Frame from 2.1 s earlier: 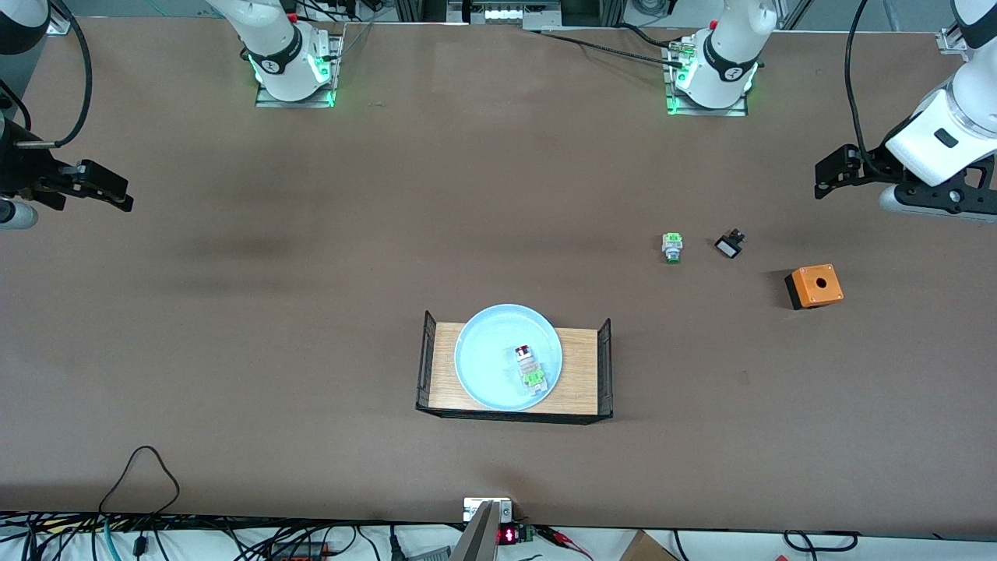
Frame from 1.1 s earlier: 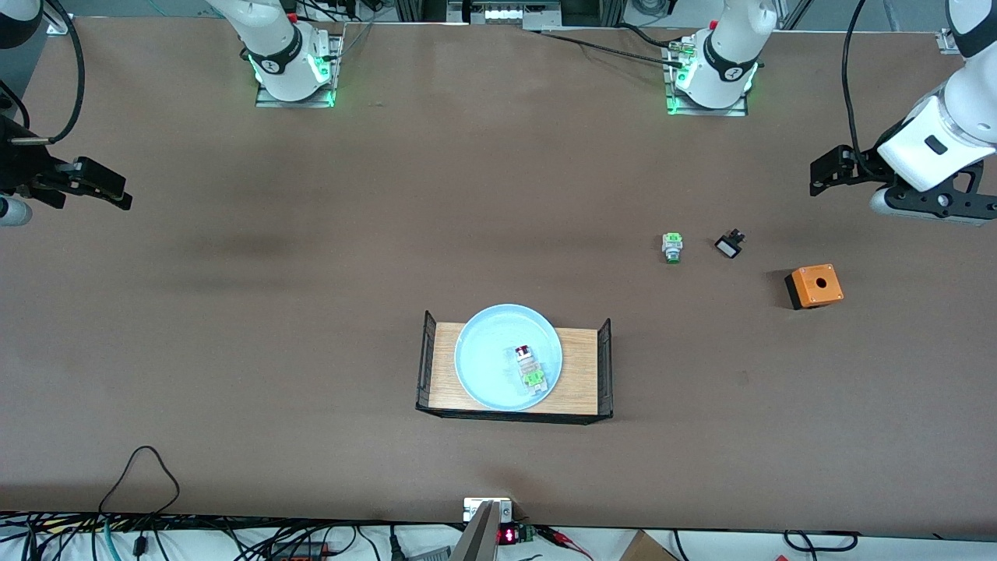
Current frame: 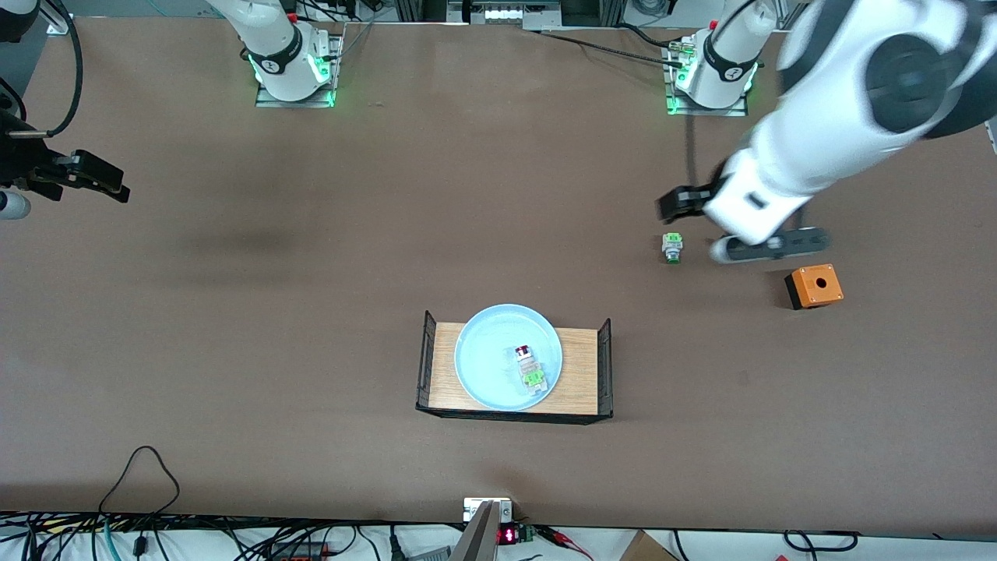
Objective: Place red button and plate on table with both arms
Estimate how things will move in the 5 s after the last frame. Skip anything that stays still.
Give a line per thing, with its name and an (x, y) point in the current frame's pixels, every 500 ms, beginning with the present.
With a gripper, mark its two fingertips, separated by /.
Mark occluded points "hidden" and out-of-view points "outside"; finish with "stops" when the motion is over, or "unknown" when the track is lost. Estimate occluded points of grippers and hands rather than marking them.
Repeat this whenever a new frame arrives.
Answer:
red button with white and green body: (531, 369) (531, 369) (531, 369) (531, 369) (531, 369) (531, 369) (531, 369) (531, 369) (548, 348) (584, 304) (631, 272)
robot's left gripper: (663, 218)/(720, 212) (566, 261)/(617, 246) (520, 306)/(567, 286) (514, 339)/(559, 318) (502, 358)/(547, 338) (501, 373)/(546, 355) (506, 373)/(542, 360) (516, 373)/(540, 365) (523, 369)/(543, 362) (556, 310)/(580, 303) (616, 262)/(643, 259)

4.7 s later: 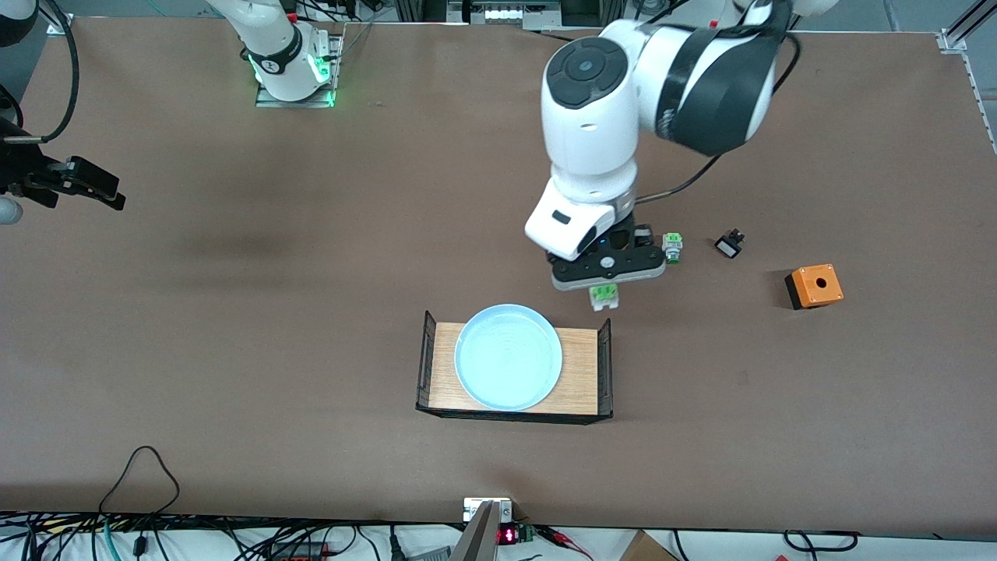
red button with white and green body: (601, 284) (648, 265) hidden hidden (736, 329) hidden hidden (720, 323) stops
robot's left gripper: (587, 282)/(612, 278) (646, 258)/(673, 258) (727, 271)/(752, 276) (737, 308)/(759, 313) (728, 323)/(747, 329) (717, 322)/(733, 333) (705, 315)/(734, 335) (709, 313)/(749, 337) (731, 287)/(784, 304) (801, 237)/(863, 248) (852, 208)/(913, 212)
robot's right gripper: (58, 202)/(120, 205) (59, 207)/(120, 210) (60, 209)/(121, 212) (60, 209)/(121, 212) (71, 211)/(130, 214) (125, 214)/(183, 209) (241, 207)/(295, 188) (346, 192)/(395, 162) (401, 192)/(445, 159) (415, 201)/(459, 168) (438, 205)/(479, 169)

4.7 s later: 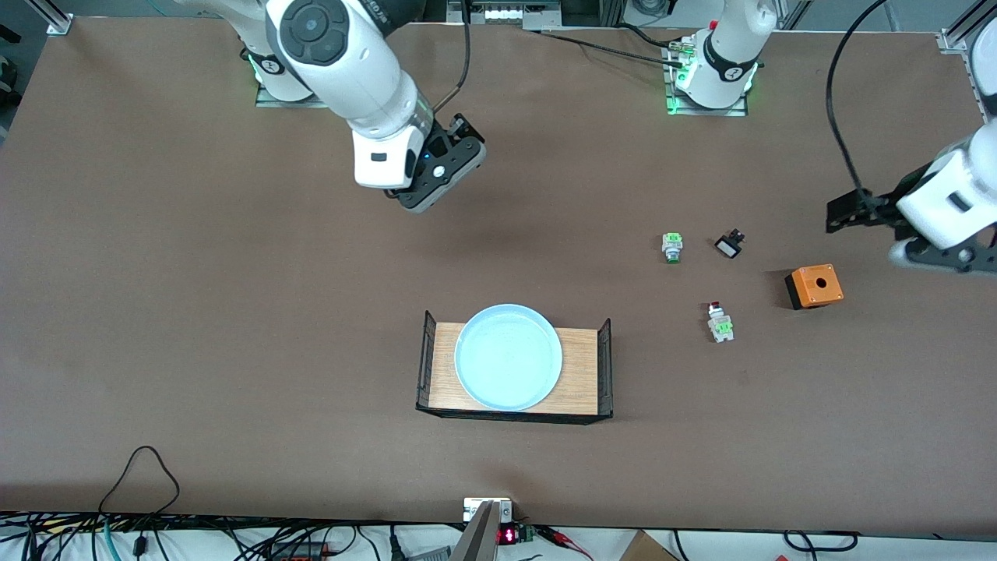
robot's left gripper: (830, 227)/(894, 234) (853, 197)/(914, 203) stops
robot's right gripper: (430, 200)/(472, 166) (452, 213)/(489, 174) (473, 230)/(504, 188) (466, 264)/(498, 223) (466, 269)/(502, 231) (420, 283)/(469, 275) (425, 280)/(464, 298) (445, 283)/(469, 316) (457, 294)/(474, 331) (461, 299)/(477, 336) (469, 302)/(485, 339)

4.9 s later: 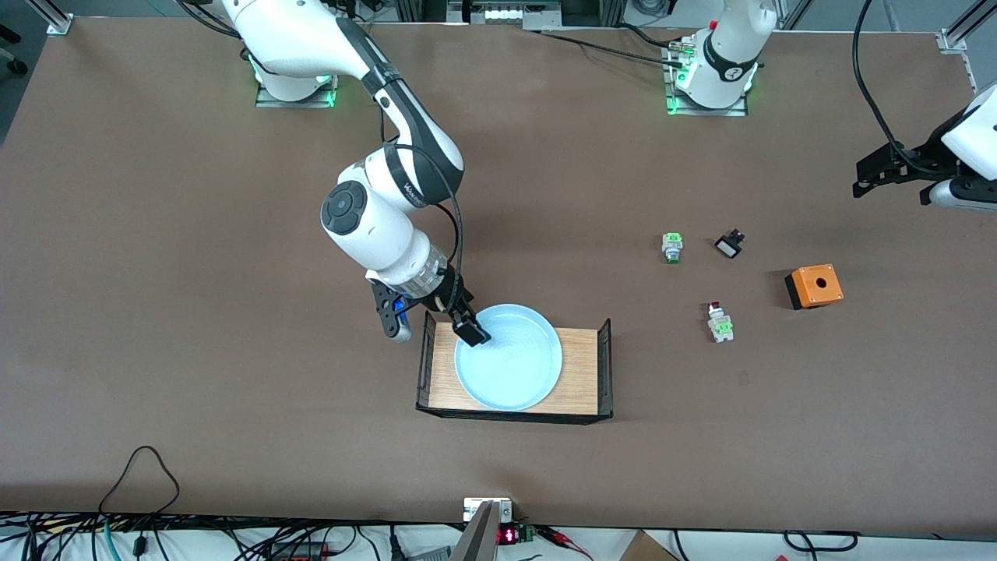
light blue plate: (508, 357) (508, 357) (508, 357) (509, 357) (514, 358) (518, 358) (521, 355) (521, 337) (481, 312) (413, 294) (341, 284)
robot's left gripper: (857, 192)/(919, 199) (857, 192)/(919, 199) (857, 192)/(919, 199) (857, 192)/(919, 199) (857, 193)/(919, 199) (857, 193)/(919, 199) (857, 193)/(919, 199) (855, 193)/(917, 200) (839, 191)/(902, 201) (842, 193)/(906, 204) (821, 168)/(883, 181)
robot's right gripper: (468, 302)/(485, 339) (476, 306)/(488, 334) (480, 312)/(487, 329) (483, 316)/(487, 326) (485, 318)/(487, 322) (491, 316)/(492, 318) (495, 314)/(496, 315) (490, 295)/(491, 296) (451, 267)/(452, 268) (362, 263)/(363, 263) (293, 263)/(294, 264)

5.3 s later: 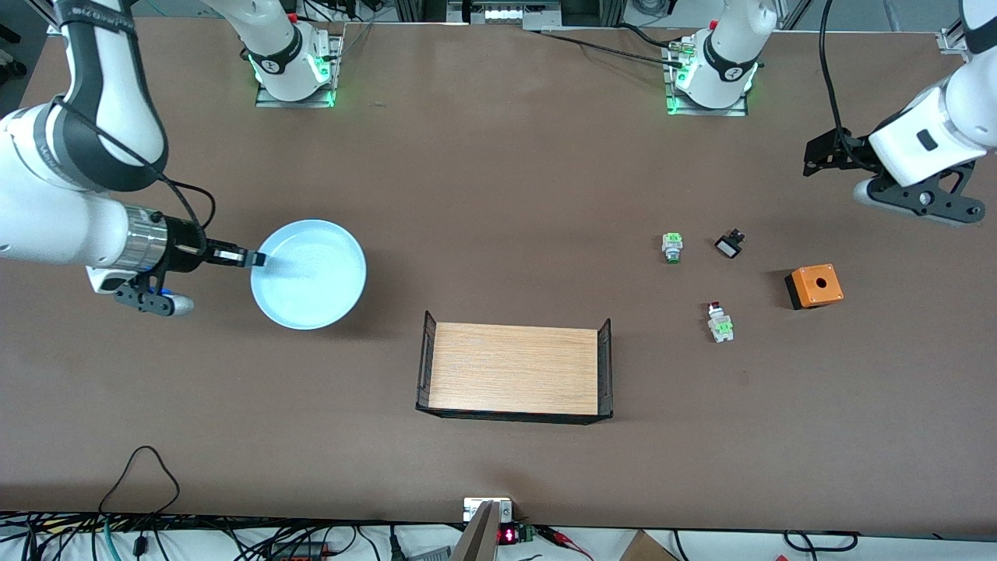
light blue plate: (308, 274) (281, 261) (273, 254) (271, 247) stops
robot's left gripper: (808, 170)/(868, 185) (793, 191)/(850, 205) (800, 194)/(866, 206) (834, 205)/(897, 209) (834, 201)/(898, 207) (827, 202)/(892, 209) (834, 188)/(899, 192) (825, 188)/(889, 192) (815, 185)/(878, 191) (807, 184)/(870, 190) (801, 186)/(863, 194)
robot's right gripper: (261, 259)/(262, 260) (230, 252)/(232, 252) (226, 248)/(227, 248) (228, 244)/(229, 244) (228, 237)/(229, 237) (213, 239)/(235, 237) (198, 245)/(236, 245) (180, 246)/(225, 244) (120, 246)/(176, 243) (76, 222)/(134, 225) (80, 222)/(138, 225)

